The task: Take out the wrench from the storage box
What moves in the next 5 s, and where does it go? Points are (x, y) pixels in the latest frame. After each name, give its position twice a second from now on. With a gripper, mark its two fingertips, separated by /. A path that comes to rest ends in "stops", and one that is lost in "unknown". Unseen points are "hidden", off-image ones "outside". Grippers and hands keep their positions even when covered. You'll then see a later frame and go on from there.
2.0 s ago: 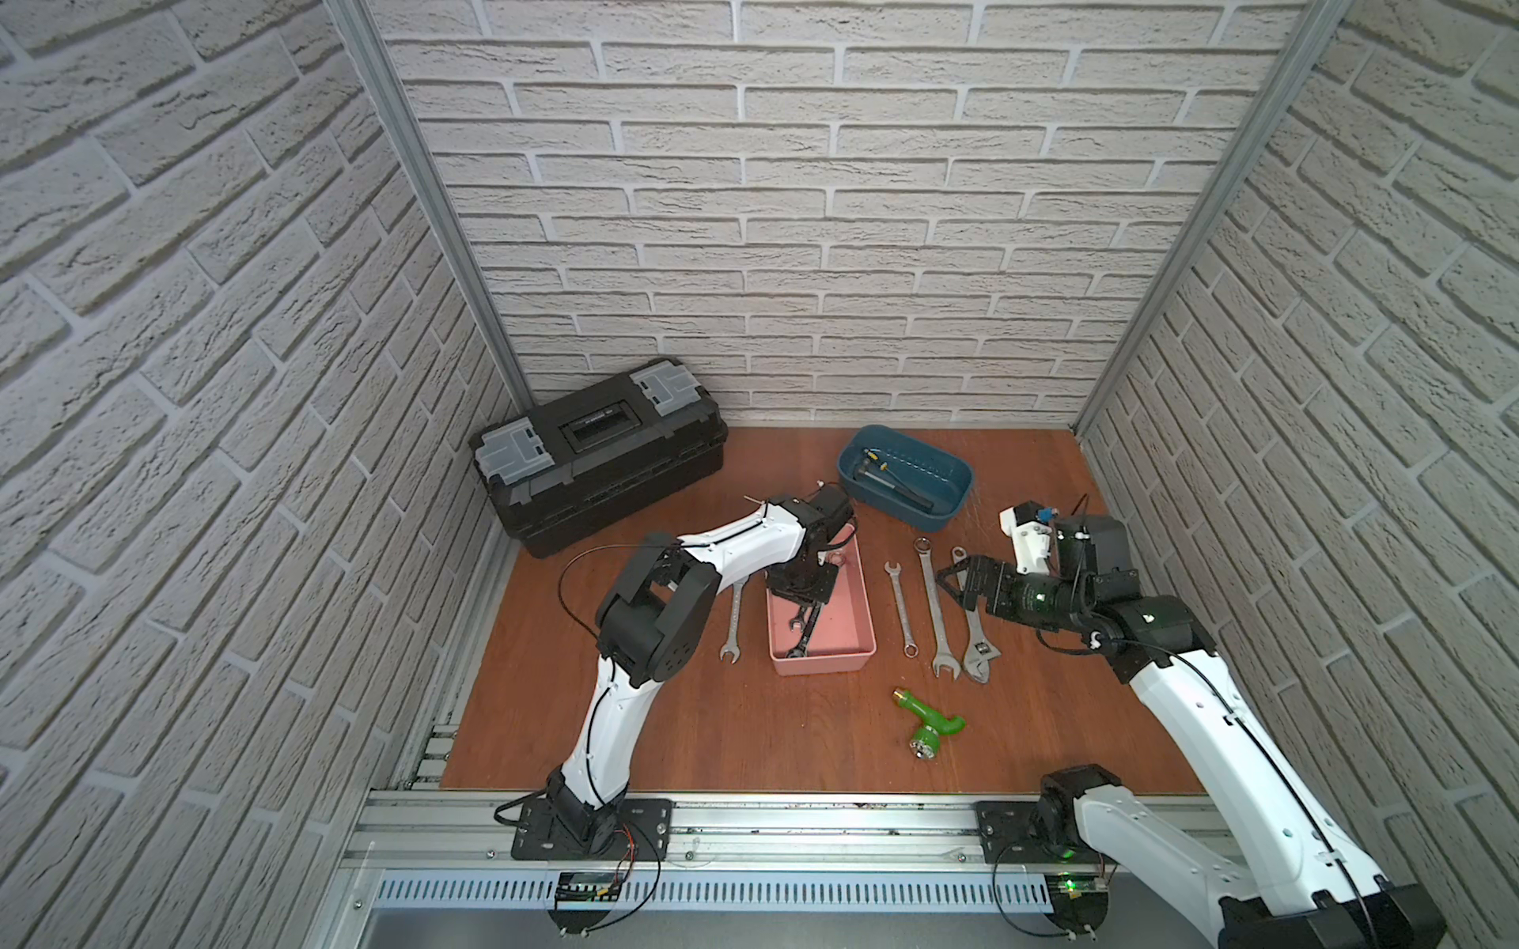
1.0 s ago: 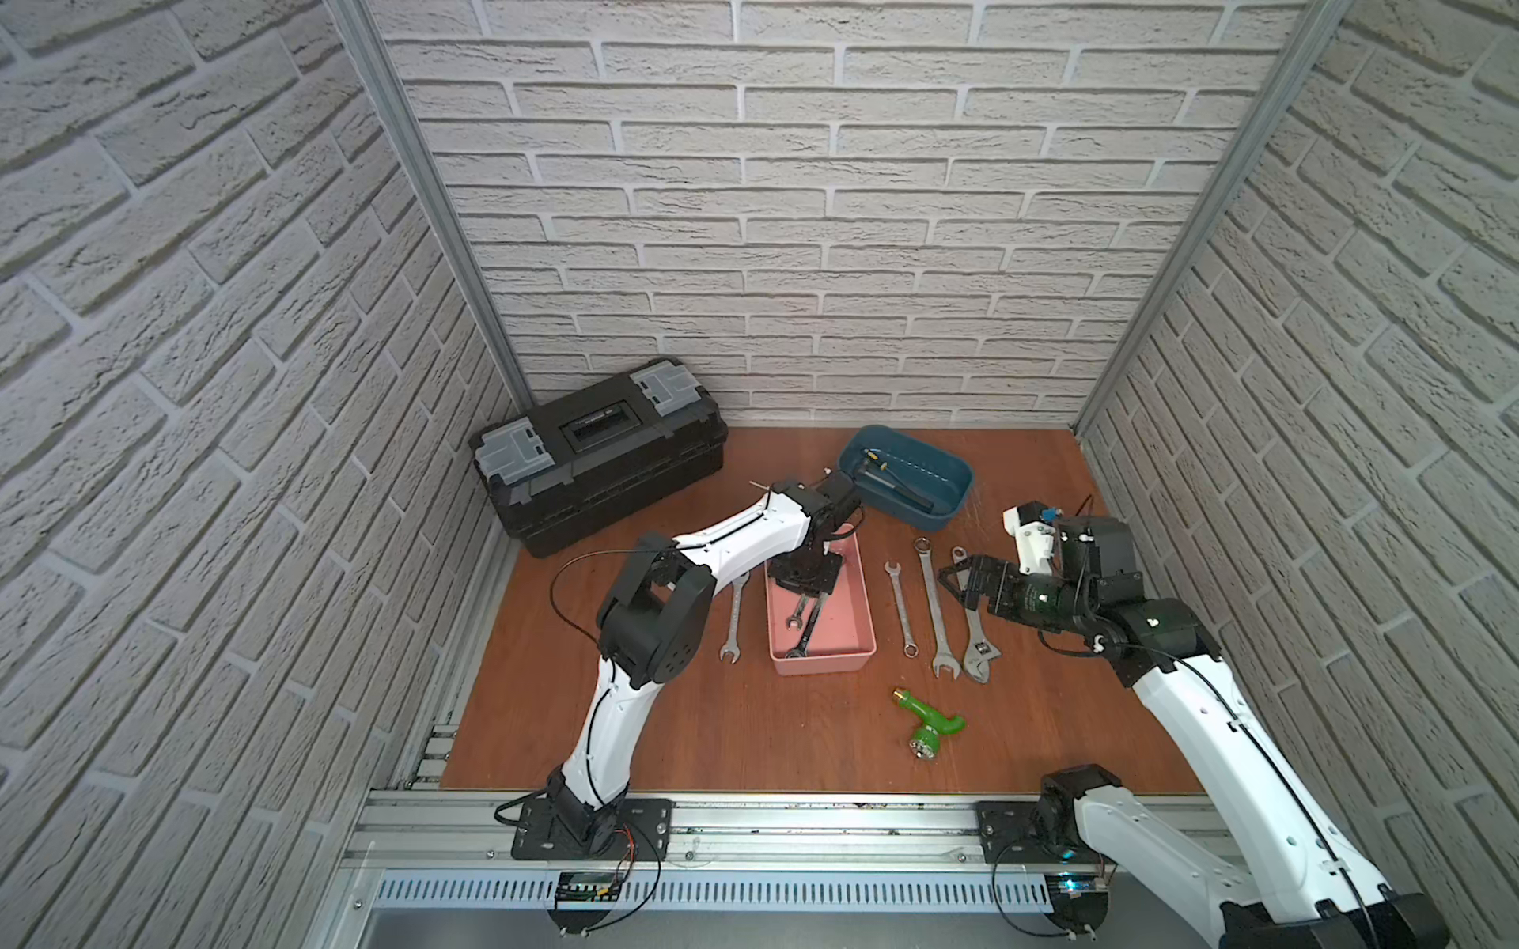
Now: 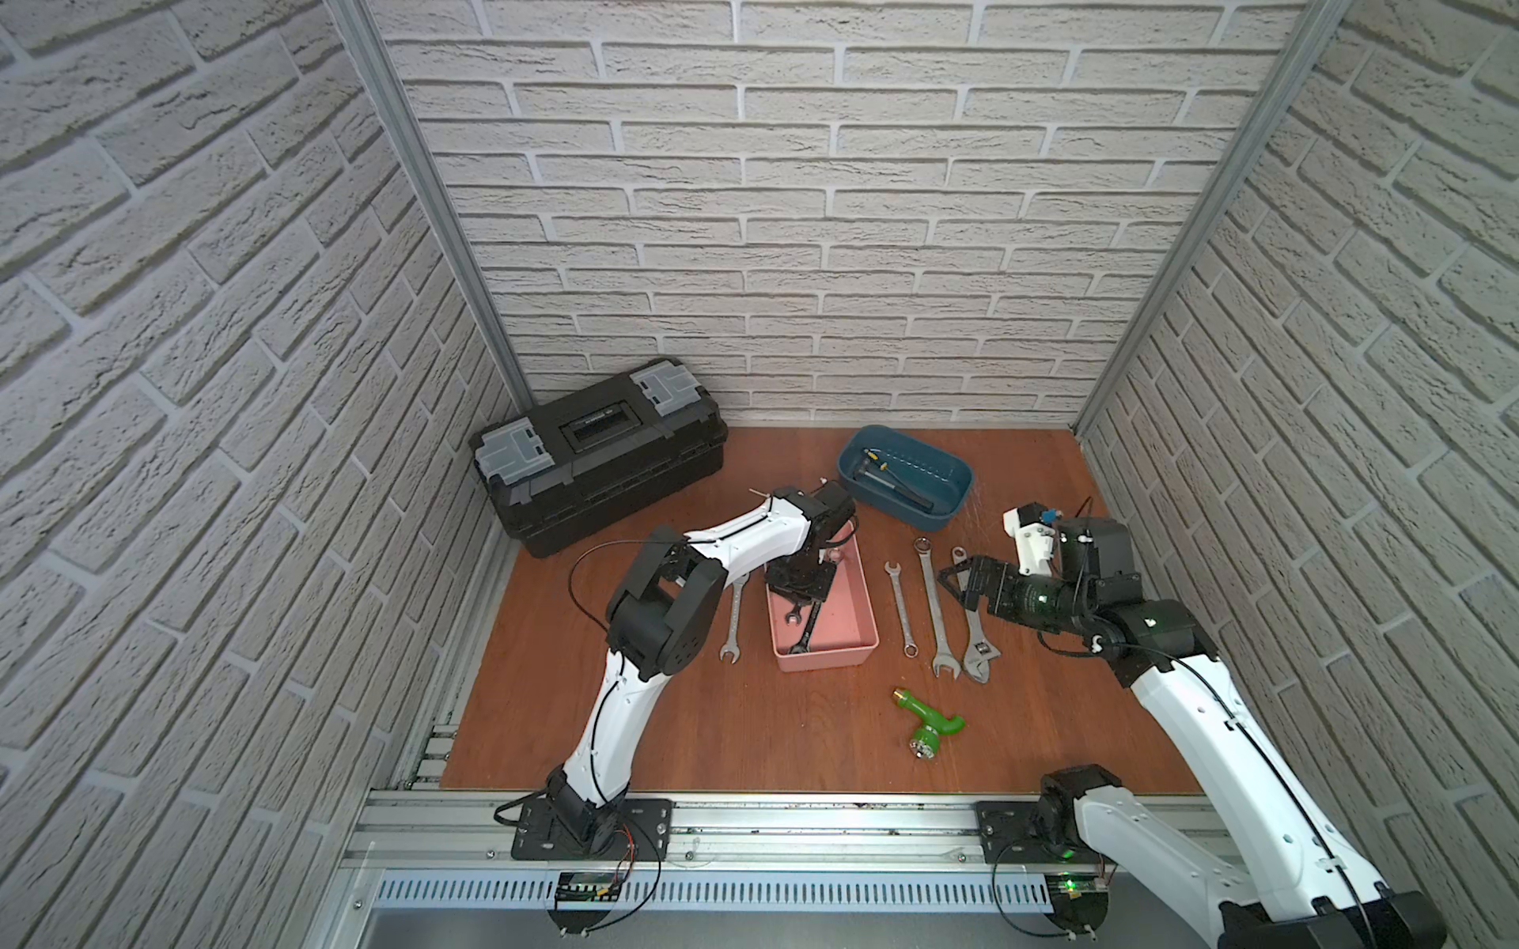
small silver wrench: (807, 586) (807, 586) (807, 569) (763, 587) (720, 605) (703, 614) stops
robot's left gripper: (798, 603)/(804, 605) (799, 602)/(805, 603) (803, 582)/(809, 584) (753, 571)/(760, 573) (695, 624)/(702, 625) (697, 633)/(709, 634) (750, 570)/(773, 573) (800, 596)/(822, 603) (803, 599)/(824, 605) stops

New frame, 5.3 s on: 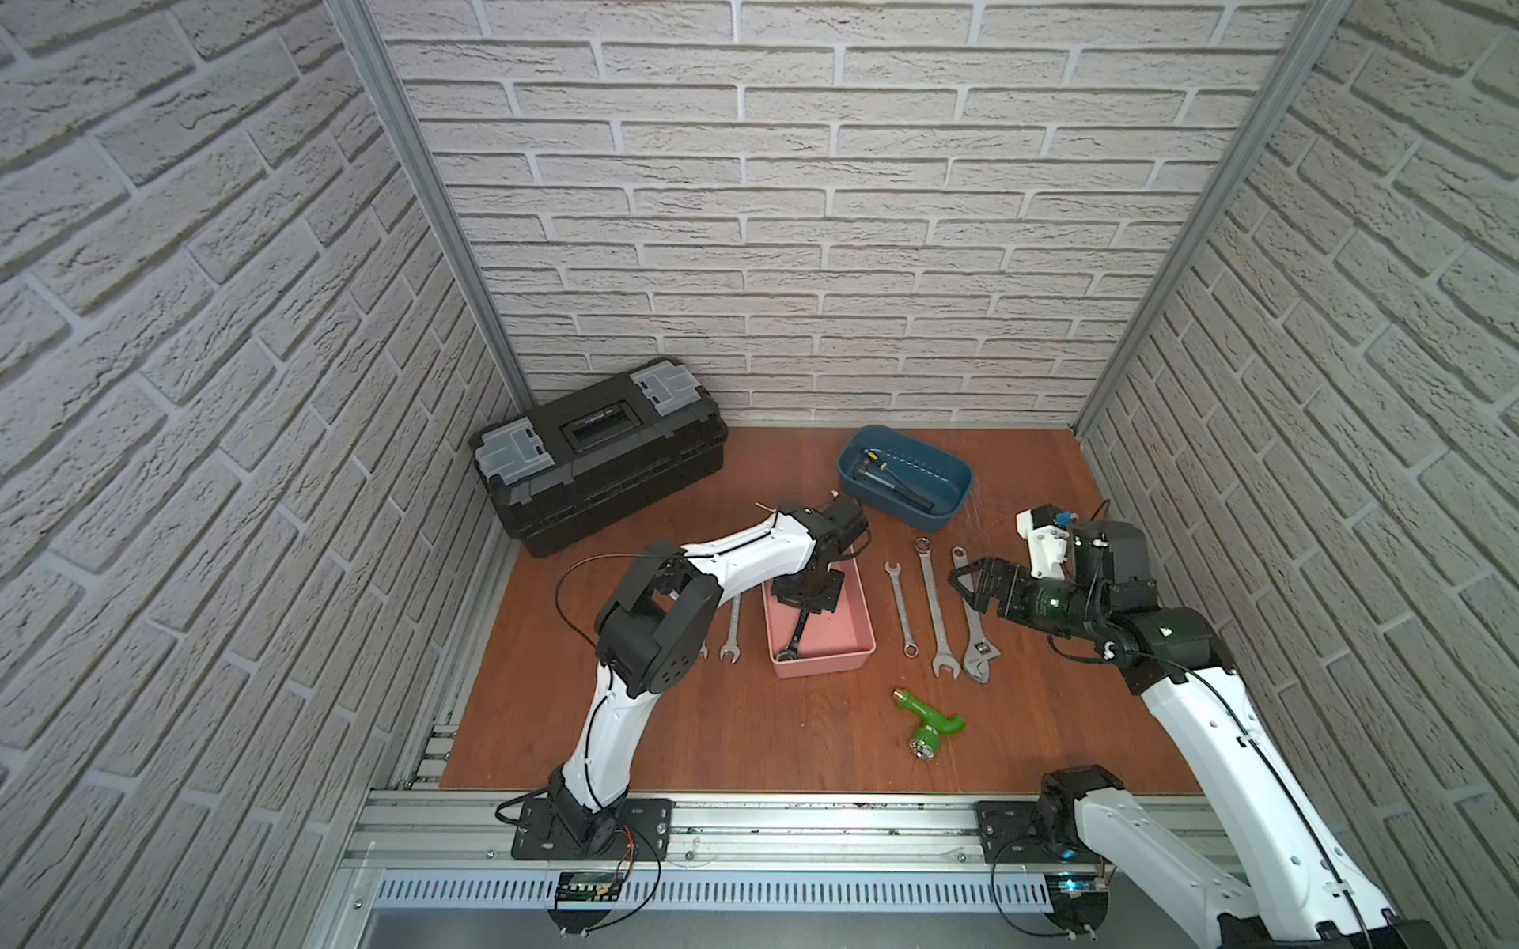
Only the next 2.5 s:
long steel wrench: (807, 607) (801, 592) (741, 590) (679, 617) stops
robot's left gripper: (804, 604)/(812, 607) (802, 581)/(810, 584) (750, 565)/(760, 567) (665, 612)/(674, 612) (669, 619)/(679, 619) (631, 573)/(683, 570)
robot's right gripper: (952, 576)/(997, 592) (952, 576)/(997, 592) (952, 573)/(997, 589) (947, 574)/(991, 590) (945, 576)/(990, 590) (990, 548)/(1040, 567)

